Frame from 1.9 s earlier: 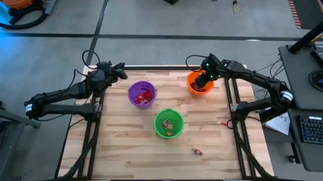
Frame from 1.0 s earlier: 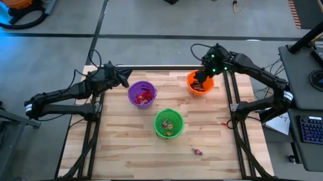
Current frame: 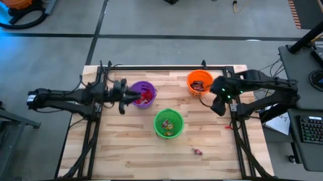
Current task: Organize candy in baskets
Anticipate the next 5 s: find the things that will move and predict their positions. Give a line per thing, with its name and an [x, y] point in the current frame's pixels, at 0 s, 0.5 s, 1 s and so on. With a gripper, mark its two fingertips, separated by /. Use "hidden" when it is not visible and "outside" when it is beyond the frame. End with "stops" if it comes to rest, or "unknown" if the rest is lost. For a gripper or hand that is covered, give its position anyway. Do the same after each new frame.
pink wrapped lollipop: [198, 152] [198, 152] [198, 152] [198, 152] hidden hidden hidden hidden hidden [171, 125] [170, 123]
robot's left gripper: [142, 93]/[142, 96] [143, 112]/[142, 115] [148, 124]/[147, 127] [154, 134]/[153, 137] [155, 134]/[154, 137] [155, 134]/[154, 137] [155, 131]/[155, 135] [155, 131]/[155, 134] [149, 126]/[148, 129] [148, 121]/[148, 125] [144, 118]/[144, 121]
robot's right gripper: [211, 108]/[214, 102] [208, 117]/[209, 110] [202, 134]/[201, 126] [204, 148]/[203, 140] [198, 155]/[198, 147] [199, 157]/[198, 149] [198, 155]/[198, 149] [198, 153]/[198, 150] [192, 145]/[191, 142] [174, 133]/[173, 129] [171, 122]/[171, 120]

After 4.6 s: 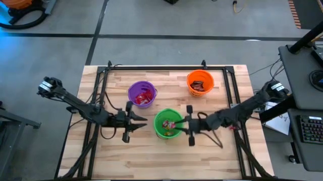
robot's left gripper: [148, 121]/[147, 124] [144, 117]/[144, 121] [144, 117]/[144, 120] [144, 117]/[144, 120] [138, 107]/[138, 110] [123, 96]/[124, 98] [121, 96]/[122, 99] [125, 102]/[126, 105] [127, 105]/[128, 107] stops
robot's right gripper: [173, 128]/[172, 125] [171, 122]/[171, 120] [171, 122]/[171, 118] [171, 123]/[171, 115] [174, 115]/[175, 108] [189, 103]/[189, 95] [202, 102]/[202, 95] [208, 102]/[208, 95] [207, 106]/[207, 99] [203, 105]/[204, 100] [203, 106]/[203, 101]

